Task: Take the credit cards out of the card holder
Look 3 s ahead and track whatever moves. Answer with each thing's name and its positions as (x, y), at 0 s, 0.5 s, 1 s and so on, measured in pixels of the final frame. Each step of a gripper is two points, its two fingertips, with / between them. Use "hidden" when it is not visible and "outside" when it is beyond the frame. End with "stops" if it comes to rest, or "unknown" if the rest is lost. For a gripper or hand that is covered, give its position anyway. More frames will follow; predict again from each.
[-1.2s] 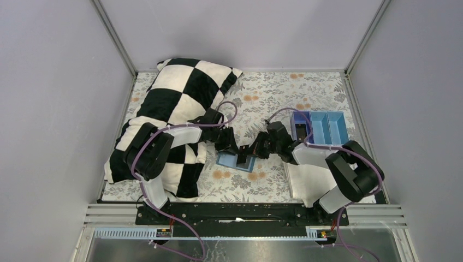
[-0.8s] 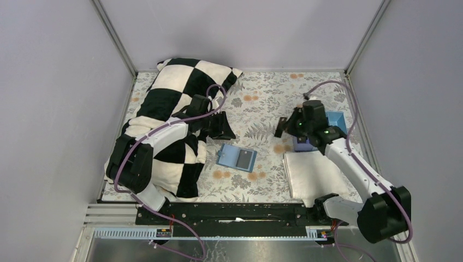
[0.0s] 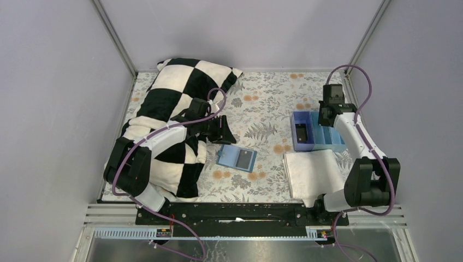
black credit card: hidden (318, 124) (318, 135) hidden (318, 135) stops
robot's right gripper: (326, 123)/(326, 123) (317, 127)/(318, 127) (321, 122)/(328, 123) (257, 137)/(264, 137) (247, 152)/(253, 153) (247, 154)/(252, 155) (249, 145)/(262, 146)

